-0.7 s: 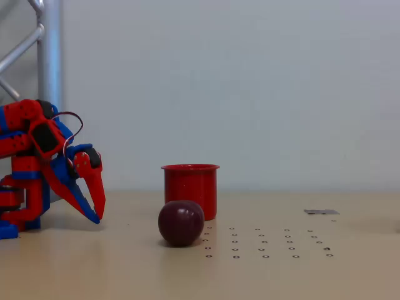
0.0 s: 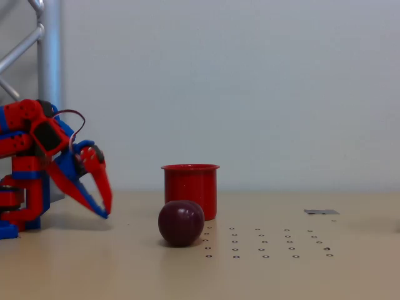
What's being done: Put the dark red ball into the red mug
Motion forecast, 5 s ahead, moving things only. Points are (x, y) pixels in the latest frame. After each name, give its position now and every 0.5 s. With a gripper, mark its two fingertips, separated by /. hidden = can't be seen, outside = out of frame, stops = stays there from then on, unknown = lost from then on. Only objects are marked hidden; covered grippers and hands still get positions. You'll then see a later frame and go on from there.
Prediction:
dark red ball: (181, 223) (181, 223) (181, 223) (181, 223) (181, 223) (197, 222) (212, 220) (204, 221) (196, 222) stops
gripper: (107, 219)/(107, 219) (124, 174)/(138, 168) (135, 173)/(173, 167) (143, 185)/(183, 176) (150, 205)/(188, 193) (165, 225)/(195, 209) (185, 231)/(215, 214) (192, 232)/(220, 215) (186, 236)/(215, 218) (185, 240)/(212, 224) (185, 241)/(212, 225)

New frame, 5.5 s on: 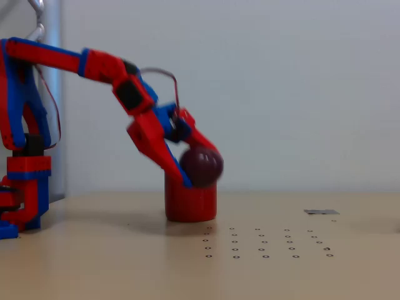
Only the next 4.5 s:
dark red ball: (201, 166) (176, 148) (160, 137) hidden hidden hidden hidden hidden hidden hidden
gripper: (193, 187)/(223, 169) (153, 155)/(185, 140) (152, 154)/(180, 139) (160, 164)/(191, 149) (177, 169)/(206, 148) (185, 162)/(201, 150) (121, 154)/(121, 154) (99, 213)/(99, 213) (93, 228)/(93, 228) (93, 228)/(93, 228)

